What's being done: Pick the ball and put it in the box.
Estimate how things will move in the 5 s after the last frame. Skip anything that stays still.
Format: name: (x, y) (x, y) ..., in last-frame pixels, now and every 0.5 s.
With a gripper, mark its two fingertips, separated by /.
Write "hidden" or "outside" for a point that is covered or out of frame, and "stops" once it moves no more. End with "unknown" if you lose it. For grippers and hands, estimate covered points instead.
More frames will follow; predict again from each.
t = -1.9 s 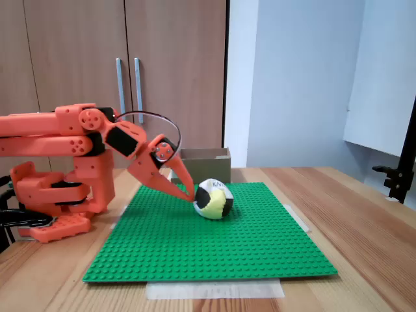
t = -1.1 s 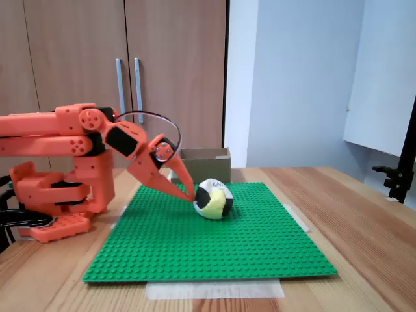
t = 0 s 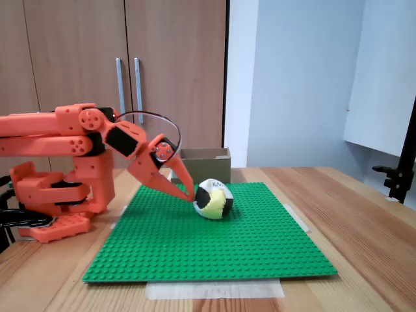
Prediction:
gripper: (196, 208)/(196, 208) (196, 208)/(196, 208) (196, 208)/(196, 208) (196, 208)/(196, 208) (196, 208)/(196, 208) (196, 208)/(196, 208) (196, 208)/(196, 208) (196, 208)/(196, 208) (197, 204)/(197, 204) (204, 179)/(204, 179) (216, 157)/(216, 157)

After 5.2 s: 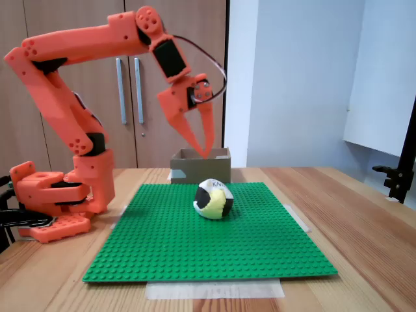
gripper: (222, 153)/(222, 153) (225, 162)/(225, 162) (221, 170)/(221, 170) (217, 175)/(216, 167) (207, 181)/(207, 168) (203, 193)/(202, 178) (208, 199)/(207, 185) (211, 206)/(210, 193) (213, 206)/(211, 194) (215, 206)/(214, 201) (216, 206)/(216, 204)

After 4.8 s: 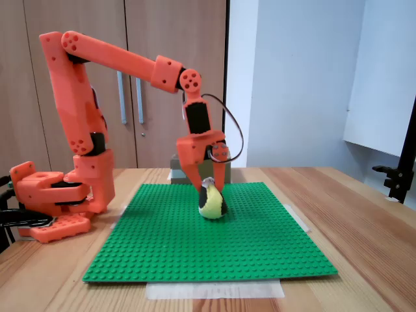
yellow, black and white soft ball: (213, 198) (213, 198) (214, 183) (229, 143) (217, 119) (203, 113) (202, 126) (203, 143) (204, 145) (203, 146) (206, 166)
gripper: (216, 205)/(216, 203) (217, 206)/(216, 204) (226, 186)/(226, 184) (241, 141)/(240, 141) (226, 111)/(225, 111) (207, 108)/(206, 108) (208, 123)/(207, 122) (209, 140)/(207, 139) (210, 141)/(208, 141) (209, 142)/(207, 142) (209, 138)/(200, 135)

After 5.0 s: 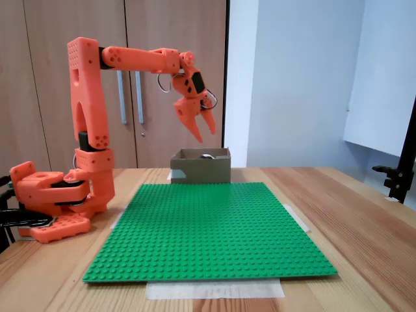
gripper: (209, 138)/(200, 135) (210, 127)/(201, 125) (217, 116)/(213, 116) (232, 105)/(232, 105) (231, 112)/(231, 112) (225, 130)/(225, 130) (216, 146)/(216, 146) (210, 157)/(210, 157) (201, 165)/(201, 165) (201, 177)/(201, 177) (198, 192)/(198, 192)

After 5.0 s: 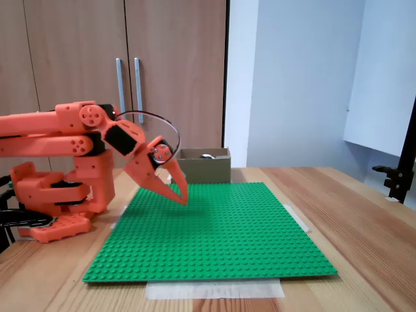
gripper: (198, 192)/(198, 192) (197, 198)/(197, 198) (194, 208)/(194, 208) stops

